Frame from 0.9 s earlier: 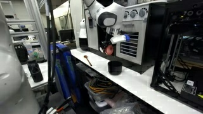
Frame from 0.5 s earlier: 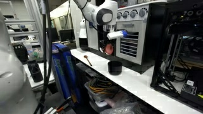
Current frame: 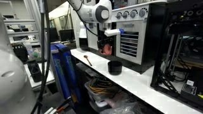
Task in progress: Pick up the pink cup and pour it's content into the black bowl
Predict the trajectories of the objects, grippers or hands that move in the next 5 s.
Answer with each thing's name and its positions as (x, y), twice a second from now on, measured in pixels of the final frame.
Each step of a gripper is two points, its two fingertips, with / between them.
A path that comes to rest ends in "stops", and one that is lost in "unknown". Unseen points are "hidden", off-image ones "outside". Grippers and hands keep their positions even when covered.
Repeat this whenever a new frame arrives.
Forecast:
pink cup: (106, 49) (100, 46) (97, 46) (97, 48) (97, 52) (99, 55) (100, 56) (100, 57) (101, 57) (101, 59) (102, 60)
gripper: (109, 51)/(103, 53) (104, 47)/(99, 50) (99, 46)/(95, 49) (100, 48)/(96, 51) (99, 52)/(96, 55) (101, 55)/(99, 58) (102, 56)/(100, 59) (102, 57)/(100, 60) (102, 56)/(102, 59) (103, 57)/(102, 60) (103, 59)/(102, 62)

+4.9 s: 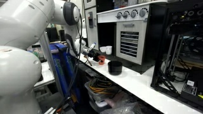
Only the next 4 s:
gripper: (103, 59)/(102, 61) (103, 59)/(102, 62) (102, 58)/(101, 61) (100, 55)/(97, 59) (98, 48)/(93, 52) (99, 40)/(92, 43) (103, 35)/(95, 39) (106, 33)/(98, 37) (104, 35)/(94, 37)

